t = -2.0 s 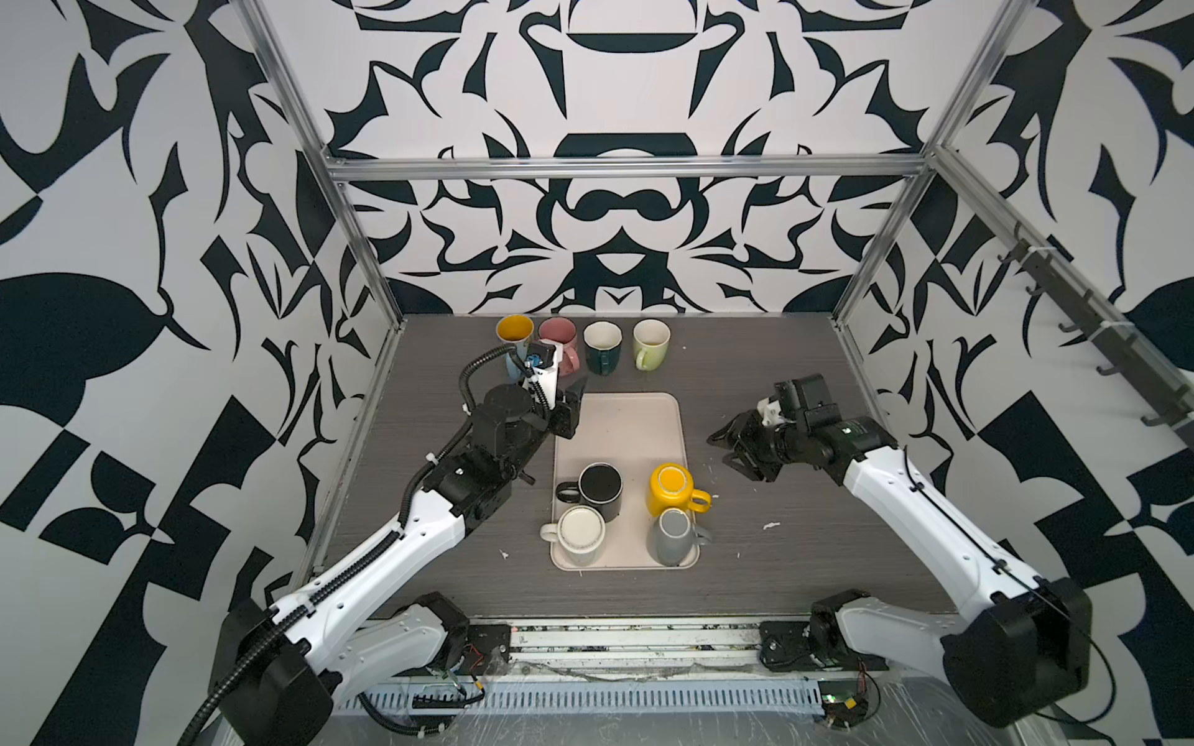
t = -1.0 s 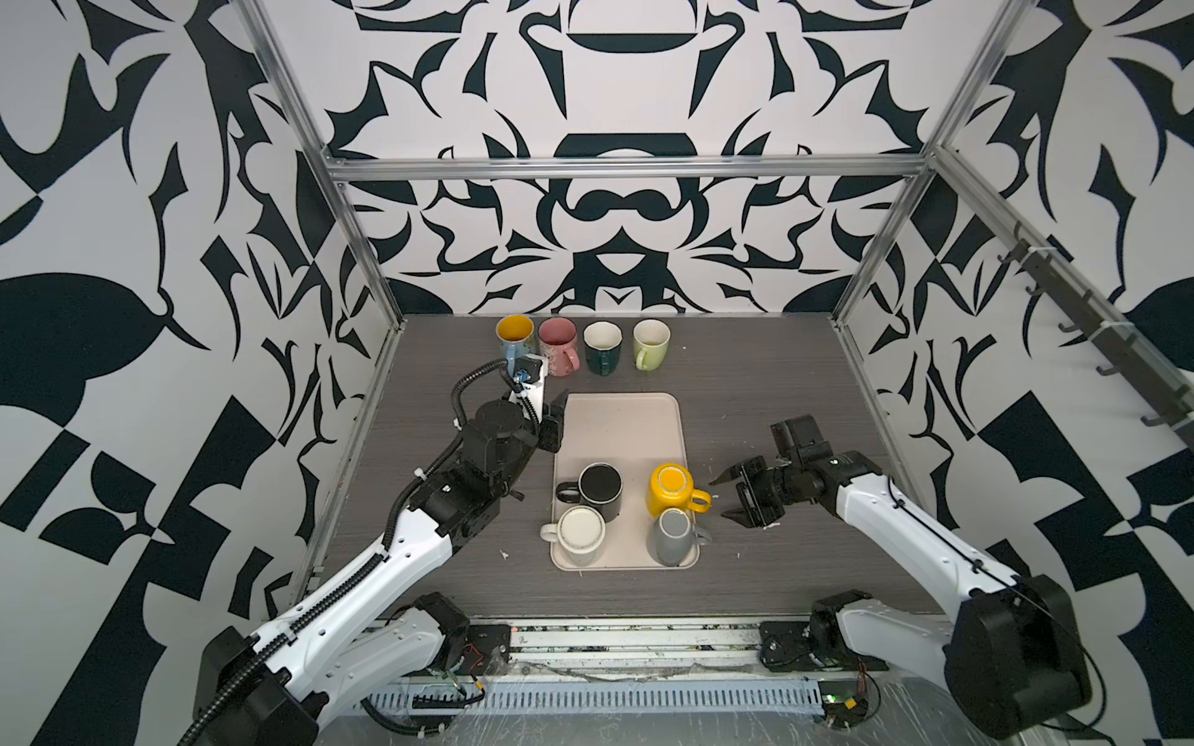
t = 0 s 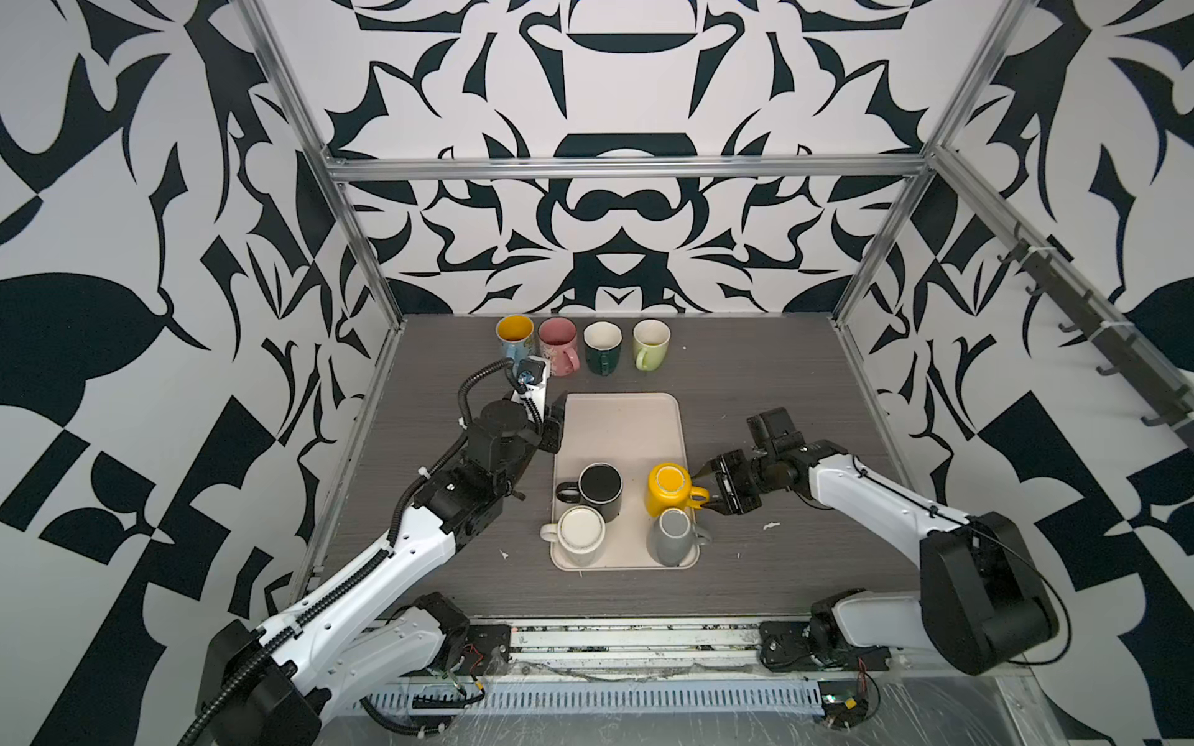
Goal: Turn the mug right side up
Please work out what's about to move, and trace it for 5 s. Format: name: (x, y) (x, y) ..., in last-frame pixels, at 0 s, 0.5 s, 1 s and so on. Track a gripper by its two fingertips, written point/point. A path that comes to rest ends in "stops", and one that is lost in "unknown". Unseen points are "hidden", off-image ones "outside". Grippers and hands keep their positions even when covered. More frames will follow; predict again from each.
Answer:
yellow mug: (672, 490) (668, 489) (665, 489) (660, 487) (658, 457) (652, 439) (657, 411) (648, 397) (638, 377) (630, 369) (626, 364)
robot's left gripper: (540, 387)/(566, 394) (537, 391)/(564, 398) (537, 393)/(563, 401) (538, 396)/(564, 403) (537, 395)/(563, 403) (547, 370)/(578, 379) (584, 333)/(611, 340) (615, 345)/(630, 342) (608, 353)/(625, 352) (596, 364)/(616, 363) (592, 366)/(610, 366)
robot's right gripper: (693, 479)/(702, 505) (689, 479)/(695, 497) (684, 480)/(689, 494) (679, 478)/(681, 483) (674, 443)/(675, 448) (668, 429)/(671, 433) (669, 399)/(674, 399) (658, 404)/(663, 401) (629, 392)/(633, 389) (615, 389)/(618, 386) (611, 380)/(614, 378)

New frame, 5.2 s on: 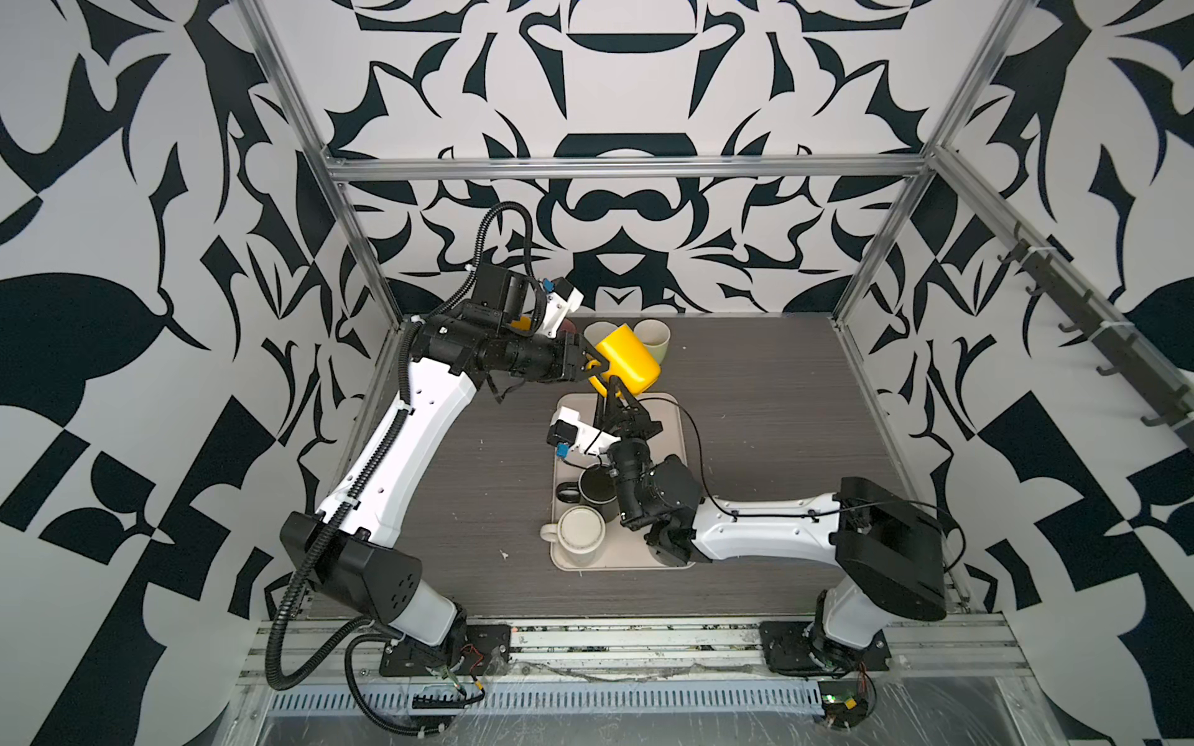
yellow mug: (625, 362) (623, 362) (621, 363) (623, 366) (634, 367) (630, 341) (643, 328) (687, 350) (703, 351) stops
robot's left gripper: (595, 369)/(609, 367) (596, 373)/(605, 371) (597, 373)/(604, 372) (598, 376)/(604, 375) (607, 375)/(613, 375) (592, 341)/(598, 339) (634, 339)/(640, 339) (682, 364)/(688, 365) stops
robot's right gripper: (608, 380)/(611, 378) (603, 381)/(606, 378) (601, 382)/(603, 379) (599, 384)/(605, 378) (612, 383)/(633, 367) (668, 393)/(716, 377) (710, 392)/(759, 385) (701, 411)/(734, 418) (713, 412)/(742, 423) (712, 419)/(740, 432) (711, 423)/(739, 437)

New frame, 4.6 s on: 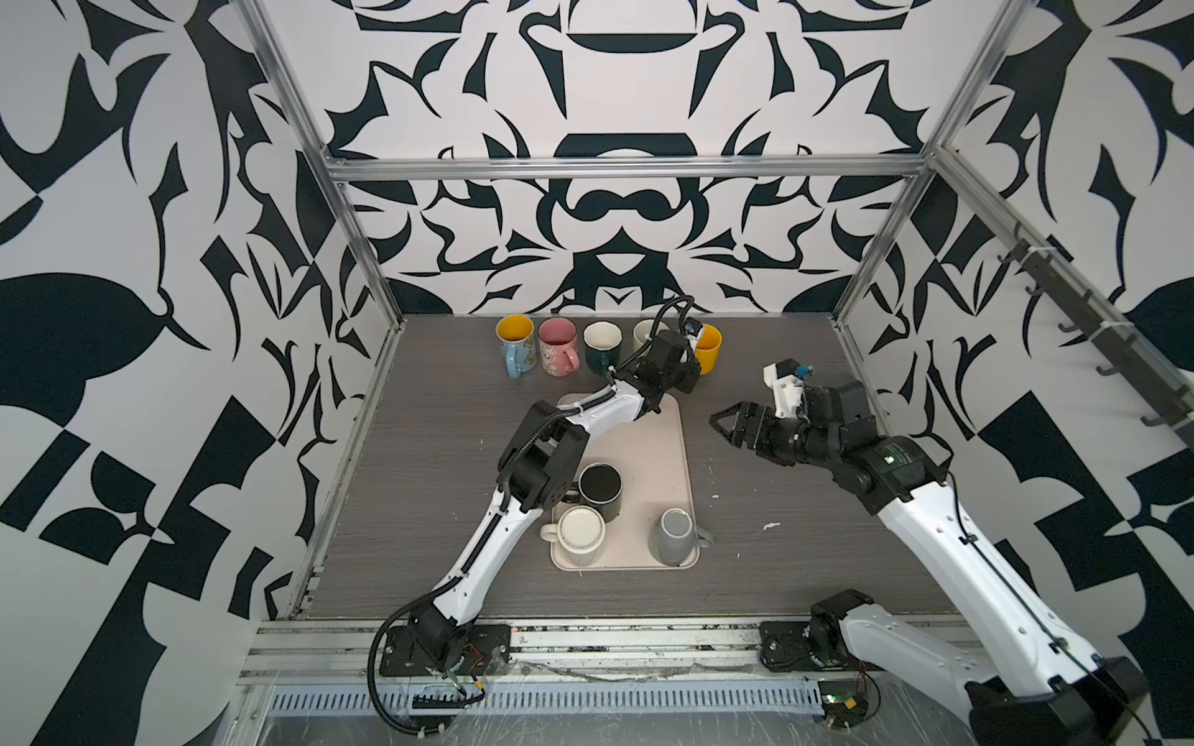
robot's left gripper: (691, 355)/(697, 358) (686, 356)/(692, 359) (681, 351)/(696, 359) (668, 345)/(688, 354) (617, 326)/(643, 333) (533, 413)/(553, 403) (538, 475)/(546, 455) (551, 502)/(552, 480) (558, 496)/(558, 475) (564, 499)/(565, 479) (570, 495)/(571, 477)
robot's right gripper: (712, 419)/(740, 432) (711, 424)/(739, 438) (711, 423)/(739, 438) (711, 424)/(734, 439) (700, 430)/(713, 440) (661, 448)/(673, 455) stops

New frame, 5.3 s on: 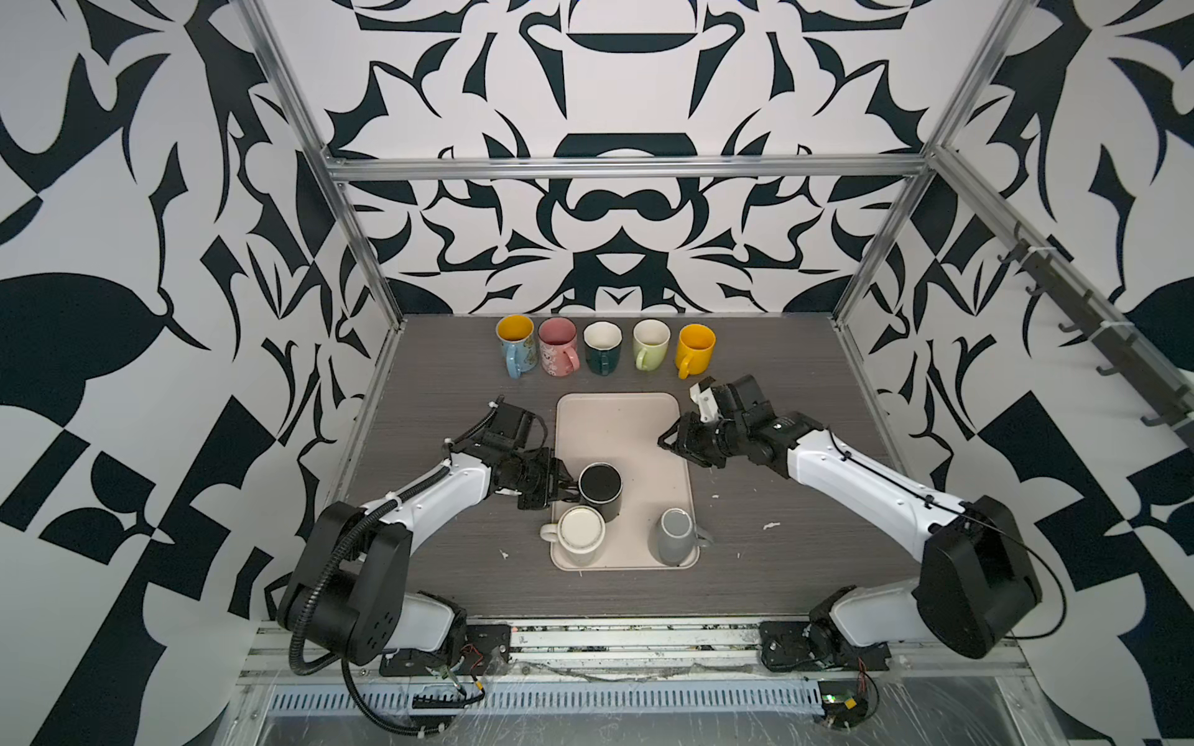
black mug: (595, 490) (599, 488) (606, 471) (611, 452) (608, 433) (596, 419) (590, 423) (583, 414) (587, 392) (591, 373) (612, 371)
robot's left gripper: (571, 496)/(572, 482) (575, 488)/(575, 480) (584, 471)/(584, 463) (589, 443)/(590, 435) (590, 422)/(592, 415) (579, 396)/(584, 393) (583, 410)/(590, 410) (580, 407)/(588, 411) (590, 393)/(598, 398) (605, 385)/(612, 390) (635, 393)/(639, 397)
robot's right gripper: (658, 442)/(670, 448) (658, 443)/(670, 449) (662, 443)/(674, 450) (663, 444)/(675, 450) (670, 444)/(680, 450) (672, 444)/(682, 449) (674, 442)/(683, 446) (671, 418)/(680, 422) (662, 398)/(671, 403) (662, 377)/(671, 383) (655, 368)/(668, 379)

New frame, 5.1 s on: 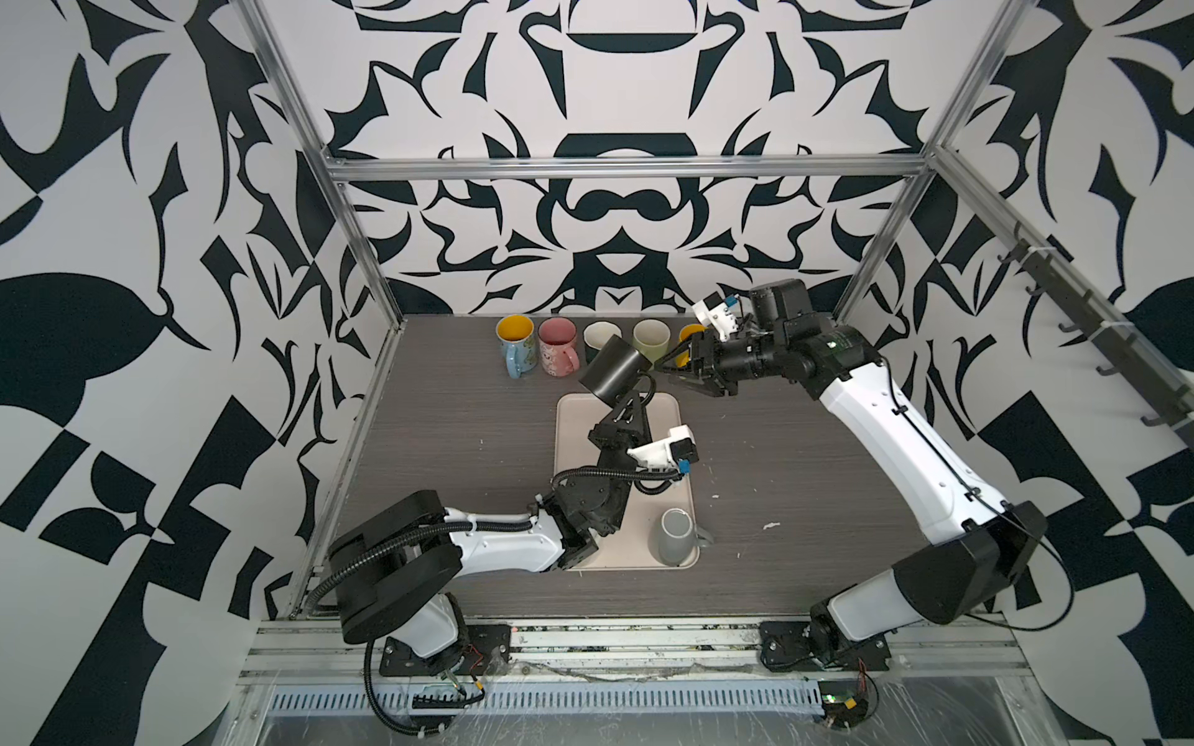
black mug: (618, 371) (623, 369) (629, 369) (636, 371) (638, 369) (645, 367) (656, 355) (690, 345) (728, 357) (751, 378) (748, 381)
robot's left gripper: (636, 392)/(640, 396) (644, 390)/(647, 395) (651, 389)/(655, 393) (653, 390)/(656, 395) (655, 387)/(658, 392) (653, 383)/(661, 396) (654, 383)/(664, 397) (642, 377)/(656, 391) (572, 352)/(603, 365) (514, 354)/(549, 358) (517, 369)/(548, 367)
robot's right gripper: (656, 366)/(669, 378) (651, 370)/(664, 383) (651, 376)/(658, 383) (653, 389)/(656, 392) (657, 387)/(659, 390) (660, 388)/(662, 391) (670, 371)/(673, 374) (699, 355)/(702, 358) (736, 371)/(740, 373) (760, 397)/(765, 399) (756, 398)/(761, 398)

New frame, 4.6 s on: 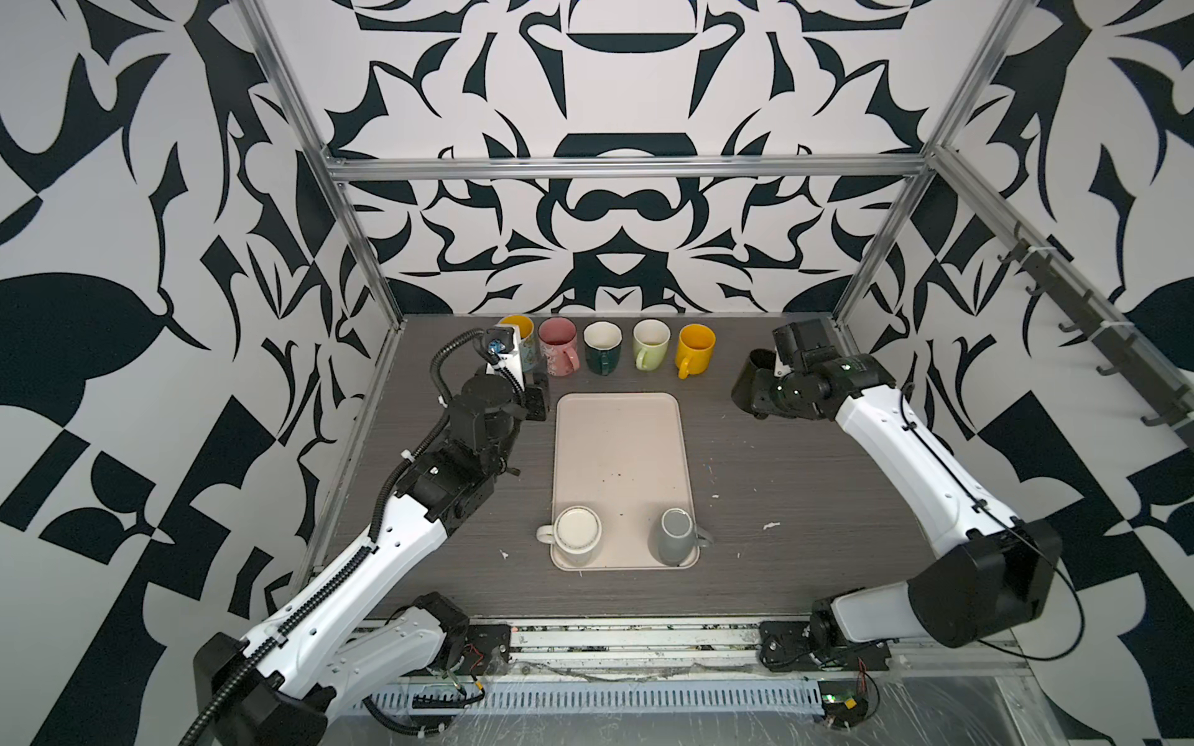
black mug: (756, 382) (746, 380) (737, 369) (737, 359) stops
robot's left gripper: (511, 357)/(545, 359) (519, 370)/(549, 368) (519, 373)/(549, 369) (513, 377)/(543, 373) (511, 380)/(542, 376) (507, 384)/(539, 379) (496, 415)/(526, 400) (529, 505)/(537, 477) (525, 529)/(525, 501) (531, 533)/(530, 505) (540, 541)/(541, 514)
robot's right gripper: (763, 399)/(768, 400) (751, 396)/(755, 396) (738, 387)/(742, 387) (740, 370)/(744, 371) (738, 367)/(743, 367) (732, 370)/(753, 372) (743, 361)/(769, 365) (742, 366)/(770, 370) (740, 372)/(768, 375) (737, 376)/(765, 379) (732, 382)/(759, 384)

